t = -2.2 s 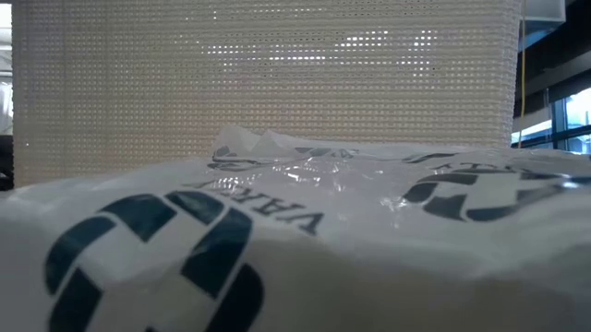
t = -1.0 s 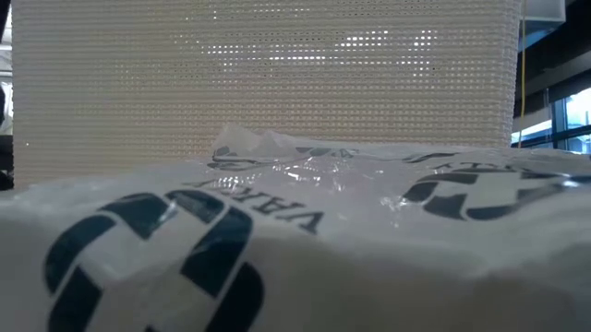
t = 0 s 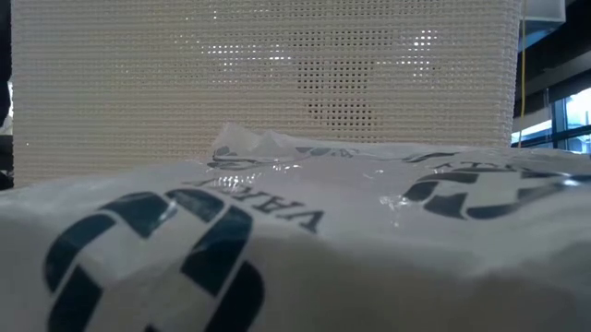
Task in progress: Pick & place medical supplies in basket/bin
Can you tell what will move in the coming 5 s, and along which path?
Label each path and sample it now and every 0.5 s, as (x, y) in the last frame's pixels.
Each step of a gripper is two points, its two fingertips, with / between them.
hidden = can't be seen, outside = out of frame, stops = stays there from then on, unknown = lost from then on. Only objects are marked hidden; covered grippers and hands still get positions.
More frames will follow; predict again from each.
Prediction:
black robot gripper: outside outside outside outside outside outside outside outside outside (18, 39)/(589, 0) (50, 74)/(589, 22)

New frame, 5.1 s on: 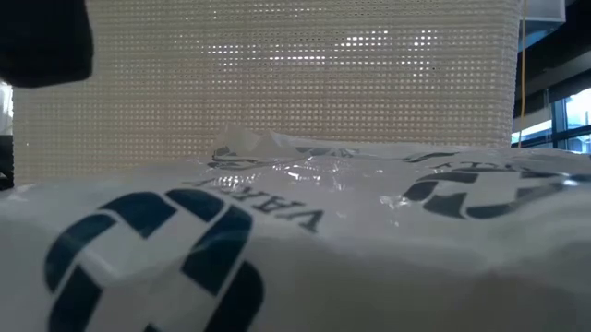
white plastic packet with teal logos: (305, 244) (331, 242) (355, 242) (373, 239) (388, 216) (403, 182) (293, 73) hidden hidden hidden hidden
black robot gripper: (57, 83)/(589, 28) (112, 185)/(589, 150) (162, 240)/(589, 214) (187, 261)/(589, 237) (184, 275)/(578, 249) (183, 287)/(558, 257) outside outside outside outside outside

